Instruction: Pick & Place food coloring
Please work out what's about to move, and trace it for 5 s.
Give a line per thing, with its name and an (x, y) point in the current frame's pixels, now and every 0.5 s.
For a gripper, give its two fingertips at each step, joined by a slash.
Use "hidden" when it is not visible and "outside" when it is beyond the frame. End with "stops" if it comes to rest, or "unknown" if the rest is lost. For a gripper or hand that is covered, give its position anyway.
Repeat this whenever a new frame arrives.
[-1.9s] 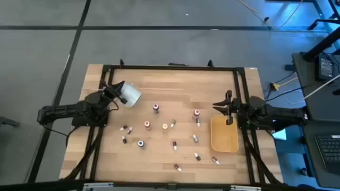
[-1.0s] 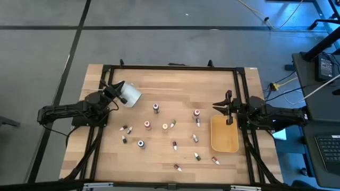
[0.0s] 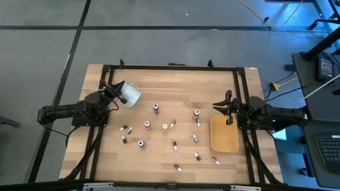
robot's left gripper: (125, 82)/(125, 82) (125, 82)/(125, 82) (125, 82)/(125, 82) (125, 82)/(125, 82) (125, 82)/(125, 82) (125, 82)/(125, 82) (125, 82)/(125, 82) (125, 82)/(125, 82) (130, 87)/(130, 87) stops
robot's right gripper: (213, 107)/(213, 104) (213, 107)/(213, 104) (213, 107)/(213, 104) (213, 107)/(213, 104) (213, 107)/(213, 104) (213, 107)/(213, 104) (213, 107)/(213, 104) (213, 109)/(213, 106) (214, 112)/(213, 104) (211, 103)/(212, 96) (204, 105)/(205, 97)

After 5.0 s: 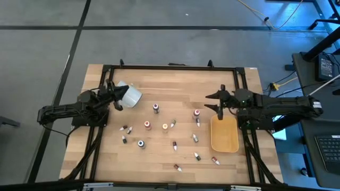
large red food coloring bottle: (196, 115) (196, 115) (196, 115) (196, 115) (196, 115) (207, 114) (221, 122) hidden hidden hidden (228, 125)
robot's left gripper: (129, 87)/(130, 88) (130, 91)/(131, 97) (137, 105)/(135, 113) (146, 111)/(144, 120) (148, 115)/(146, 124) stops
robot's right gripper: (204, 105)/(205, 97) (200, 109)/(200, 101) (198, 114)/(197, 106) (197, 117)/(197, 110) (196, 115)/(196, 111) (203, 115)/(203, 111) (222, 121)/(224, 118) (225, 122)/(228, 119) (225, 124)/(229, 120) (225, 125)/(230, 119) (211, 120)/(215, 113)

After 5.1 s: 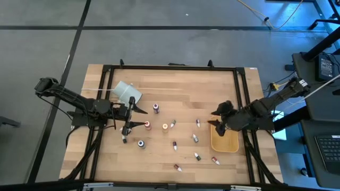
robot's right gripper: (207, 122)/(210, 114) (197, 123)/(201, 117) (196, 124)/(201, 118) (196, 124)/(200, 119) (197, 124)/(200, 120) (198, 123)/(199, 121) (202, 123)/(203, 120) (220, 138)/(221, 136) (220, 143)/(221, 140) stops

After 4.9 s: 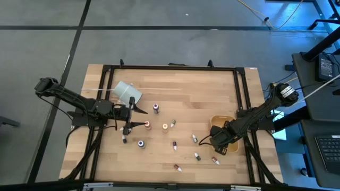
robot's right gripper: (221, 143)/(222, 139) (223, 138)/(225, 133) (216, 152)/(216, 144) (216, 163)/(217, 154) (217, 165)/(217, 157) (213, 169)/(214, 161) (216, 166)/(219, 159) (218, 163)/(221, 156) (216, 164)/(219, 158) (216, 164)/(217, 161) (216, 163)/(216, 163)

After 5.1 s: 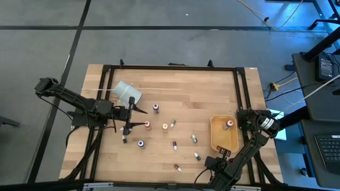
robot's right gripper: (216, 163)/(216, 162) (215, 165)/(217, 161) (211, 164)/(212, 158) (210, 164)/(211, 159) (212, 162)/(213, 159) (215, 157)/(216, 154) (224, 140)/(225, 137) (224, 139)/(225, 136) (222, 141)/(223, 138) (223, 143)/(224, 139) (208, 141)/(208, 136)

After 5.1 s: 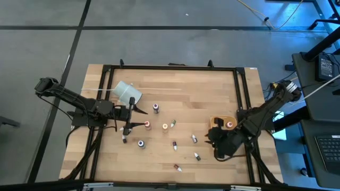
robot's right gripper: (205, 141)/(205, 136) (194, 138)/(195, 129) (193, 141)/(196, 135) (193, 142)/(195, 137) (195, 140)/(196, 138) (195, 140)/(196, 137) (195, 140)/(196, 137) (199, 139)/(200, 136) (218, 137)/(219, 134) (222, 144)/(224, 141) (223, 143)/(225, 141)

